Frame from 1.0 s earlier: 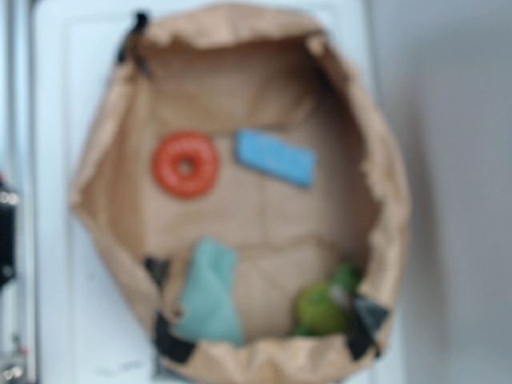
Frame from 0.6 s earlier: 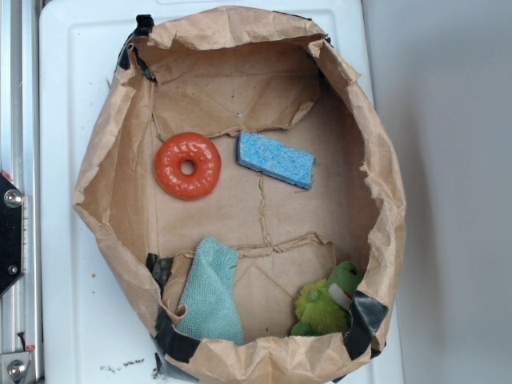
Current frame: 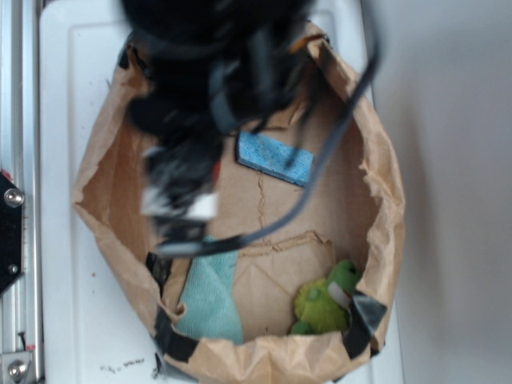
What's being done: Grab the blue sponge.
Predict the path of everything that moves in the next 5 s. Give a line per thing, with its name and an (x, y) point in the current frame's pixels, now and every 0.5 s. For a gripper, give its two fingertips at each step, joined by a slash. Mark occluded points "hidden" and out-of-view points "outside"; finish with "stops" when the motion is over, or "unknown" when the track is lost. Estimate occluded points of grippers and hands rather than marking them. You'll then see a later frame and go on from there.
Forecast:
blue sponge: (274, 160) hidden hidden (274, 160) (274, 160) (247, 162) (238, 163) stops
red toy donut: (187, 166) (187, 166) (187, 166) (187, 166) (187, 166) (172, 175) (167, 178) stops
black robot gripper: (192, 188)/(210, 100) (247, 172)/(275, 99) (243, 218)/(277, 152) (259, 226)/(298, 167) (270, 226)/(306, 167) (244, 220)/(279, 156) (260, 194)/(294, 128) (283, 181)/(311, 114) (258, 181)/(288, 118) (238, 188)/(269, 123) (246, 182)/(272, 118)

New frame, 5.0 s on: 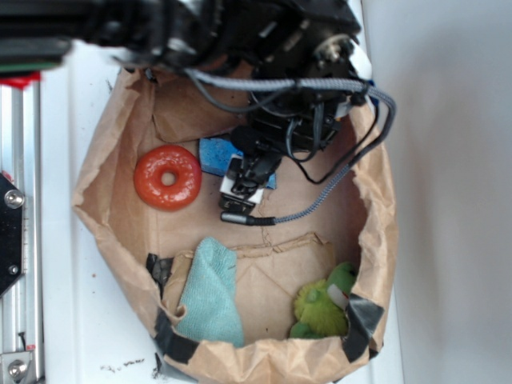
blue sponge: (238, 163) (238, 163) (238, 160) (238, 168) (238, 175) (238, 178) (238, 178) (238, 178) (234, 182) (233, 188) (230, 195)
red toy donut: (167, 178) (167, 178) (169, 178) (169, 178) (169, 178) (169, 178) (169, 178) (169, 178) (169, 178) (167, 180) (159, 194)
black robot gripper: (246, 182)/(272, 118) (250, 182)/(276, 121) (254, 176)/(268, 142) (253, 177)/(267, 142) (252, 177)/(266, 141) (248, 187)/(267, 137) (243, 204)/(270, 130) (239, 203)/(268, 137) (228, 205)/(258, 142) (220, 219)/(251, 158) (225, 208)/(241, 181)

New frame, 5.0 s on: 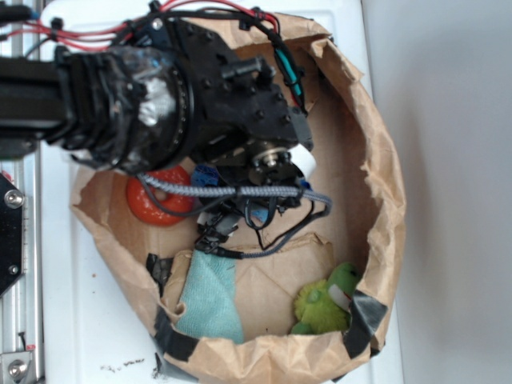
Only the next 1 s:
blue sponge: (230, 195) (235, 207) (246, 176)
red toy donut: (159, 194) (168, 191) (170, 190)
black robot gripper: (225, 208)/(241, 181) (229, 219)/(245, 193) (241, 191)/(254, 161)

